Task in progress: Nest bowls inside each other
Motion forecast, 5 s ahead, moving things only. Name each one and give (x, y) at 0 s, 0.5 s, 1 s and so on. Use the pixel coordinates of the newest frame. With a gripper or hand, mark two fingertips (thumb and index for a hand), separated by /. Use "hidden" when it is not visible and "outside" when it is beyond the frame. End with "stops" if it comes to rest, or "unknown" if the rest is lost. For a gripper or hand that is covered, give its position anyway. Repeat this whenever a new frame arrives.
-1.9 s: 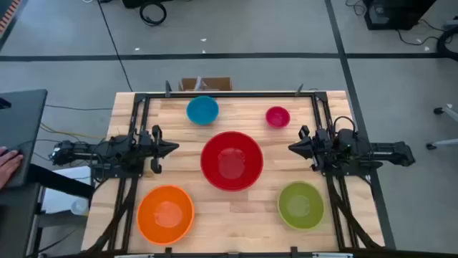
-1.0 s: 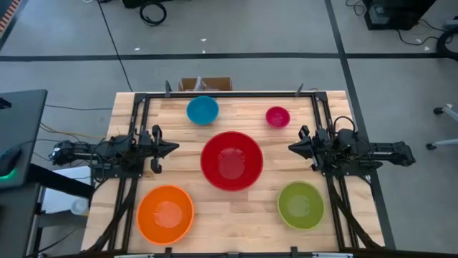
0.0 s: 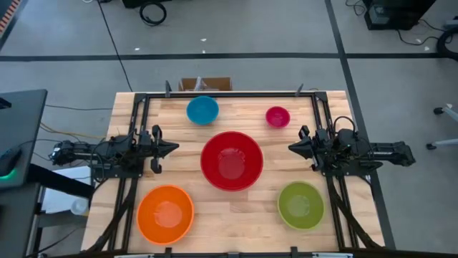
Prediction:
orange bowl: (165, 214) (165, 214) (165, 214) (165, 214) (165, 214) (165, 214) (165, 212) (172, 207) (201, 180) (226, 159) (228, 163)
robot's left gripper: (179, 146)/(179, 146) (179, 146)/(179, 146) (179, 144)/(179, 144) (177, 134)/(177, 134) (185, 151)/(185, 152) (175, 177)/(174, 181) (167, 180)/(167, 186) (171, 186)/(171, 186) (192, 140)/(193, 141) (220, 137)/(221, 138) (223, 137)/(225, 142)
robot's right gripper: (289, 148)/(289, 146) (289, 148)/(289, 146) (289, 148)/(289, 146) (309, 111)/(308, 110) (289, 125)/(289, 125) (289, 125)/(288, 125) (276, 120)/(276, 120) (268, 119)/(268, 119) (275, 124)/(277, 123) (290, 139)/(294, 135) (298, 168)/(301, 163)

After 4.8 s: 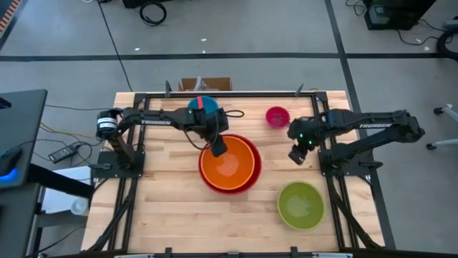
green bowl: (301, 206) (299, 205) (297, 204) (292, 202) (277, 179) (253, 152) (235, 139) (229, 152) (229, 161) stops
robot's left gripper: (222, 139)/(223, 141) (231, 125)/(234, 133) (233, 126)/(235, 136) (225, 132)/(227, 142) (222, 128)/(226, 138) (231, 120)/(236, 129) (219, 118)/(223, 124) (221, 133)/(221, 133) (225, 146)/(226, 148) (219, 126)/(224, 133) (204, 110)/(210, 116)
robot's right gripper: (292, 156)/(296, 152) (301, 177)/(303, 171) (302, 187)/(304, 182) (297, 187)/(298, 186) (290, 168)/(291, 167) (270, 135)/(270, 134) (252, 127)/(252, 126) (250, 122)/(254, 118) (267, 113)/(272, 110) (283, 123)/(289, 121) (288, 118)/(294, 118)

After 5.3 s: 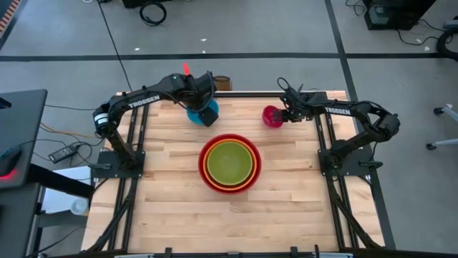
small pink bowl: (273, 117) (265, 115) (262, 115) (260, 119) (246, 115) (232, 116) (224, 128) (220, 144) (226, 154) (223, 155) (205, 145)
robot's left gripper: (201, 109)/(207, 115) (196, 112)/(202, 118) (184, 105)/(190, 111) (170, 118)/(177, 122) (203, 109)/(208, 115) (221, 106)/(225, 114) (220, 108)/(221, 109) (223, 148)/(223, 148) (226, 150)/(228, 154) (226, 149)/(227, 152) (222, 134)/(222, 135)
robot's right gripper: (282, 119)/(287, 119) (276, 120)/(281, 120) (268, 115)/(273, 115) (267, 120)/(269, 119) (253, 108)/(254, 107) (239, 106)/(239, 106) (233, 114)/(235, 112) (239, 99)/(246, 93) (245, 100)/(253, 94) (248, 99)/(255, 94) (248, 94)/(256, 91)

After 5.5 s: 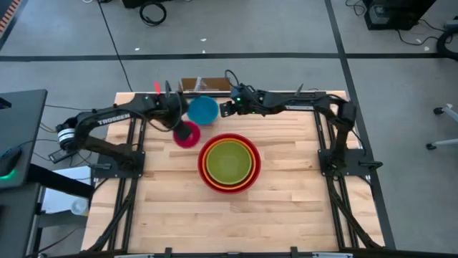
blue bowl: (203, 110) (203, 110) (203, 112) (205, 121) (215, 139) (226, 157) (229, 163) stops
small pink bowl: (187, 135) (176, 147) (175, 145) (175, 145) (175, 145) (175, 145) (175, 145) (175, 145) (178, 144) (194, 146) (223, 153)
robot's left gripper: (182, 126)/(182, 126) (169, 137)/(174, 140) (171, 133)/(177, 137) (180, 118)/(187, 122) (175, 119)/(181, 124) (179, 131)/(185, 136) (176, 139)/(182, 143) (168, 131)/(175, 135) (171, 135)/(175, 138) (182, 130)/(182, 130) (222, 135)/(223, 135)
robot's right gripper: (225, 108)/(231, 107) (217, 111)/(224, 111) (213, 112)/(220, 112) (216, 116)/(217, 116) (225, 117)/(225, 116) (238, 153)/(238, 152) (238, 156)/(244, 151) (235, 150)/(241, 146) (236, 153)/(242, 149) (256, 135)/(263, 132) (266, 121)/(273, 118)

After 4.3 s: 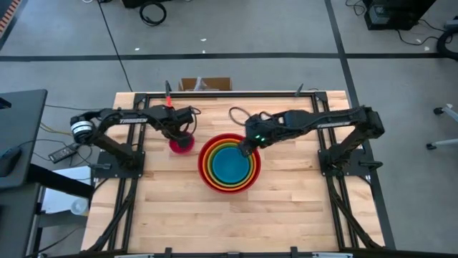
small pink bowl: (182, 143) (211, 150) (229, 160) stops
robot's left gripper: (175, 136)/(175, 136) (215, 124)/(215, 124) (225, 150)/(226, 150) (224, 148)/(226, 154) (219, 130)/(222, 135) (223, 150)/(225, 155) (231, 133)/(232, 138) (201, 130)/(201, 132) (190, 144)/(190, 144) (181, 142)/(181, 142) (181, 146)/(181, 146)
robot's right gripper: (243, 146)/(249, 143) (265, 122)/(272, 120) (266, 123)/(273, 120) (263, 131)/(269, 127) (254, 117)/(257, 114) (253, 111)/(255, 109) (252, 106)/(254, 104) (271, 132)/(271, 132) (277, 137)/(277, 137) (289, 139)/(289, 139) (289, 143)/(289, 143)

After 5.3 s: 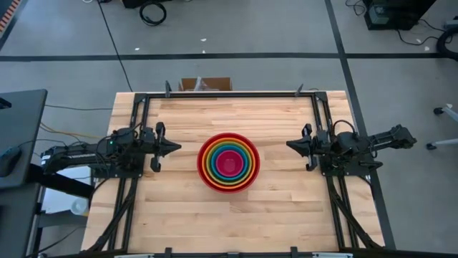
human hand: outside outside outside outside outside outside (1, 174)/(9, 175) (5, 150)/(19, 153) stops

